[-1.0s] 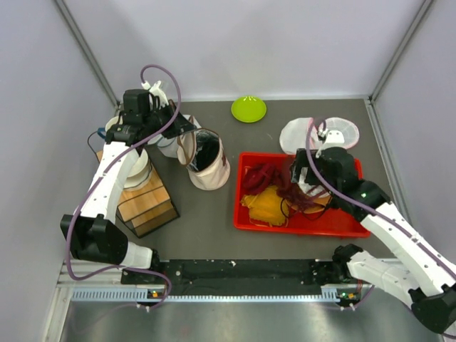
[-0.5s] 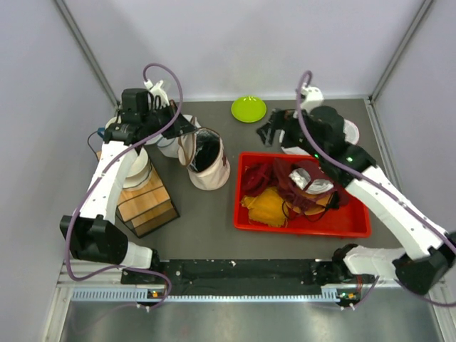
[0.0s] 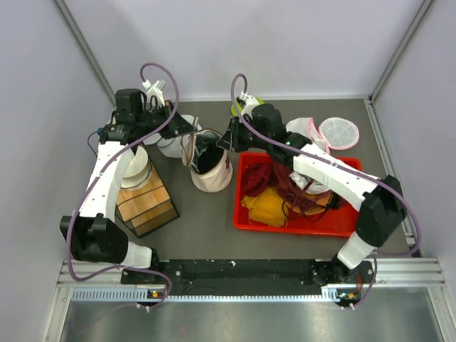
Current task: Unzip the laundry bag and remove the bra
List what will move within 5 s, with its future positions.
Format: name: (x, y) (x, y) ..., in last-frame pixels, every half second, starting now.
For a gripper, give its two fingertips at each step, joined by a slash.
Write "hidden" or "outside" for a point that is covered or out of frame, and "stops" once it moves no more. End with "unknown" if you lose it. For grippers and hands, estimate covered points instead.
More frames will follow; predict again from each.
beige cylindrical laundry bag: (209, 160) (210, 161) (211, 162) (213, 164) (212, 164) (211, 165) (210, 165) (210, 163) (210, 162) (208, 161) (197, 162)
black bra: (208, 157) (209, 159) (210, 158) (211, 158) (209, 149) (213, 132) (244, 115) (254, 152) (262, 189) stops
robot's left gripper: (196, 129)/(196, 129) (197, 131)/(197, 131) (196, 130)/(196, 130) (197, 132)/(197, 132) (196, 132)/(196, 132) (196, 134)/(196, 134) (195, 133)/(195, 133) (191, 131)/(191, 131) (191, 131)/(191, 131) (189, 127)/(189, 127) (177, 135)/(194, 127)
robot's right gripper: (217, 143)/(220, 143) (210, 154)/(214, 153) (210, 162)/(225, 159) (209, 171)/(218, 170) (214, 157)/(214, 157) (215, 139)/(215, 139) (259, 119)/(259, 119) (277, 152)/(277, 152) (270, 189)/(287, 188) (282, 165)/(308, 164) (289, 157)/(316, 158)

